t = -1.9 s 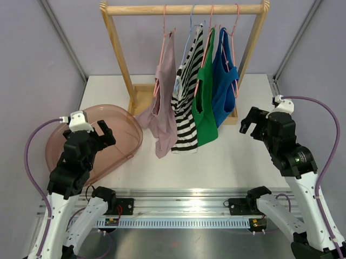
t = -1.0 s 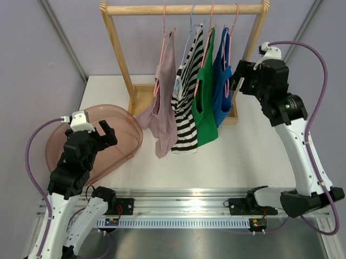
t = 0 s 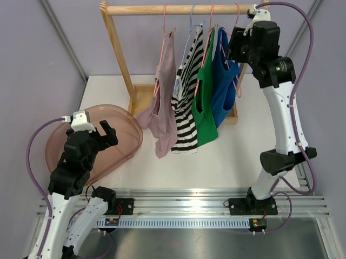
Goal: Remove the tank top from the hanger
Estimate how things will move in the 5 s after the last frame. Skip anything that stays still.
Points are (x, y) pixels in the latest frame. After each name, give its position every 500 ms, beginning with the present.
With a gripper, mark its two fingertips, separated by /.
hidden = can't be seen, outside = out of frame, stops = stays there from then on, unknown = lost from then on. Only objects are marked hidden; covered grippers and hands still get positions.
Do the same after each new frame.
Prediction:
blue tank top: (223, 82) (225, 83) (228, 84) (243, 106) (261, 134) (245, 153) (239, 159) (227, 155) (207, 154) (203, 167) (197, 168)
green tank top: (205, 97) (205, 98) (205, 98) (206, 92) (207, 91) stops
pink wire hanger: (231, 53) (236, 53) (241, 53) (266, 78) (277, 111) (248, 133) (237, 140) (232, 141) (220, 139) (206, 111) (237, 89)
robot's left gripper: (93, 135)/(114, 129) (93, 135)/(114, 129) (95, 134)/(116, 129) (108, 130)/(127, 128) (136, 123)/(152, 125) (169, 119)/(186, 130) (193, 113)/(203, 120) (182, 110)/(182, 110) (153, 110)/(153, 110) (178, 149)/(179, 149) (159, 143)/(162, 145)
robot's right gripper: (227, 49)/(239, 50) (232, 53)/(233, 53) (240, 49)/(240, 49) (261, 75)/(262, 75) (288, 106)/(289, 106) (238, 134)/(238, 134) (232, 143)/(233, 143) (232, 143)/(232, 143) (229, 158)/(229, 157) (207, 125)/(207, 124) (246, 94)/(246, 94)

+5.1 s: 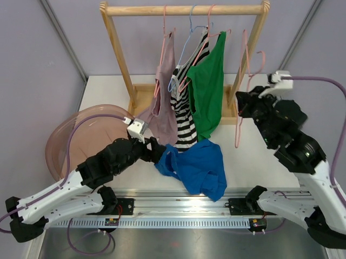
blue tank top: (196, 168) (196, 169) (196, 169) (196, 169) (196, 170) (195, 170) (192, 169) (170, 155) (128, 126) (98, 131) (102, 154)
pink wire hanger: (245, 84) (244, 54) (243, 43) (245, 47) stops
robot's left gripper: (151, 140)/(165, 146) (139, 141)/(158, 147) (140, 142)/(159, 149) (163, 146)/(181, 156) (194, 158)/(209, 171) (193, 170)/(206, 180) (192, 172)/(193, 172) (161, 140)/(162, 140) (110, 104)/(111, 104) (85, 112)/(87, 112) (82, 124)/(104, 116)
robot's right gripper: (237, 92)/(237, 92) (238, 57)/(239, 57) (236, 49)/(237, 49) (229, 58)/(248, 62) (246, 99)/(267, 101) (247, 106)/(267, 108) (245, 107)/(265, 108) (244, 106)/(265, 108) (243, 103)/(263, 104) (242, 96)/(262, 97) (221, 69)/(237, 71)

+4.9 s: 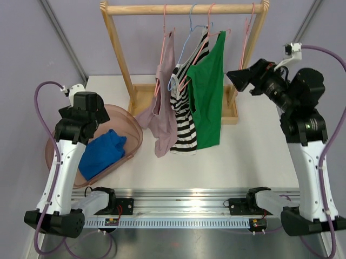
green tank top: (207, 92) (207, 92) (207, 94) (208, 97) (209, 98) (217, 100) (225, 119) (239, 146) (241, 152) (238, 155) (219, 145)
black and white striped tank top: (187, 97) (187, 97) (187, 97) (187, 97) (188, 96) (192, 98) (194, 101) (197, 108) (193, 107) (190, 104) (190, 104)
pink wire hanger: (205, 50) (205, 50) (207, 50) (212, 51) (216, 50) (225, 62) (231, 96) (250, 131) (254, 140) (256, 140) (245, 137)
robot's left gripper: (78, 125)/(100, 116) (107, 129)/(127, 126) (111, 130)/(131, 127) (113, 130)/(132, 128) (114, 130)/(133, 128) (119, 129)/(138, 128) (145, 118)/(163, 122) (185, 107)/(203, 120) (214, 104)/(228, 118) (216, 106)/(216, 106) (165, 90)/(166, 90)
robot's right gripper: (228, 73)/(244, 74) (196, 56)/(216, 59) (200, 51)/(217, 52) (214, 54)/(214, 54) (215, 50)/(216, 50) (225, 57)/(226, 57) (231, 97)/(232, 97) (252, 131)/(252, 130) (253, 142)/(253, 141) (256, 142)/(256, 142) (244, 144)/(244, 144)

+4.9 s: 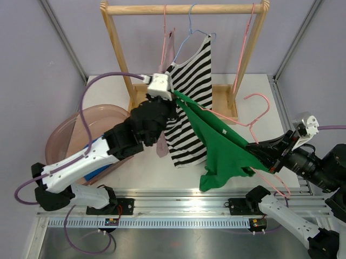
green tank top: (222, 145) (201, 151) (195, 167) (193, 168) (190, 169) (190, 169) (190, 169) (190, 169) (191, 170) (189, 171) (165, 151)
pink wire hanger: (248, 140) (227, 116) (219, 80) (241, 75) (240, 49) (237, 41) (235, 44) (237, 49) (237, 47) (234, 48) (235, 49)
robot's left gripper: (175, 94)/(175, 94) (163, 112)/(163, 112) (184, 155)/(184, 155) (176, 151)/(185, 164) (168, 151)/(183, 167) (166, 152)/(181, 168) (169, 155)/(184, 171) (182, 159)/(196, 174) (188, 166)/(201, 179) (193, 174)/(193, 174) (167, 139)/(167, 139)
robot's right gripper: (246, 144)/(247, 144) (229, 142)/(229, 141) (215, 105)/(215, 105) (235, 92)/(235, 92) (235, 63)/(235, 63) (233, 46)/(234, 46) (229, 53)/(231, 54) (230, 62)/(252, 62) (243, 98)/(265, 96) (246, 104)/(268, 100) (245, 104)/(266, 100)

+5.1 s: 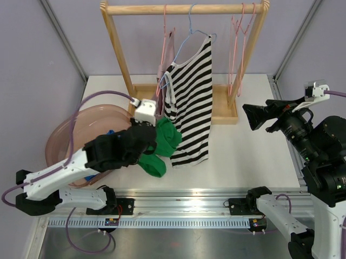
green tank top: (158, 146) (117, 125) (110, 130) (115, 138) stops
black and white striped tank top: (189, 106) (189, 106) (189, 106) (189, 106) (189, 106) (189, 106) (195, 108) (197, 106) (199, 103) (203, 112) (212, 136)
pink wire hanger: (243, 49) (239, 47) (235, 46) (235, 45) (236, 45) (236, 45) (236, 45) (236, 45) (238, 46) (239, 46) (240, 47)
pink wire hanger: (235, 49) (232, 47) (227, 46) (225, 45) (227, 45) (227, 45) (227, 45) (228, 45) (230, 46) (232, 46) (233, 47)
light blue wire hanger: (188, 50) (188, 50) (188, 50) (188, 50) (188, 50) (188, 50) (193, 51) (200, 49) (204, 50) (210, 70) (218, 112)
robot's left gripper: (153, 125)/(153, 125) (97, 100)/(97, 100) (96, 101)/(97, 101) (88, 104)/(111, 98) (100, 117)/(123, 116) (101, 121)/(123, 120) (103, 121)/(125, 121) (103, 121)/(125, 121) (105, 122)/(127, 122) (116, 118)/(135, 119) (143, 110)/(160, 115)
robot's right gripper: (245, 104)/(266, 100) (242, 101)/(263, 97) (240, 97)/(260, 92) (220, 79)/(236, 77) (193, 58)/(211, 60) (174, 46)/(194, 47) (191, 51)/(199, 51) (201, 50)/(202, 50) (204, 45)/(205, 45) (211, 66)/(211, 66) (222, 108)/(223, 108)

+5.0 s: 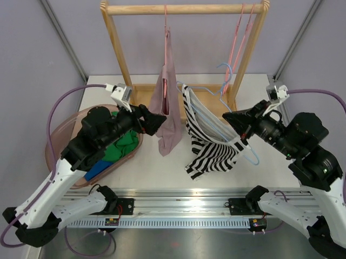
black and white striped tank top: (213, 138) (218, 154) (209, 152) (189, 150) (188, 167) (186, 173) (185, 177) stops
light blue wire hanger: (219, 114) (224, 134) (224, 134) (212, 114) (216, 92) (226, 73) (229, 51) (225, 39) (231, 46) (232, 49) (230, 51)
robot's left gripper: (149, 109)/(166, 116) (177, 113)/(188, 122) (167, 106)/(167, 106) (137, 105)/(137, 105) (179, 144)/(179, 144) (176, 151)/(177, 152) (161, 145)/(178, 156) (148, 145)/(166, 155) (158, 150)/(175, 159) (180, 161)/(195, 173) (184, 172)/(197, 184)
robot's right gripper: (224, 113)/(224, 113) (226, 135)/(227, 135) (230, 137)/(230, 137) (224, 140)/(224, 139) (217, 116)/(217, 116) (221, 94)/(221, 94) (224, 57)/(224, 57) (222, 48)/(222, 48) (212, 58)/(230, 57) (229, 83)/(250, 80) (229, 99)/(249, 95)

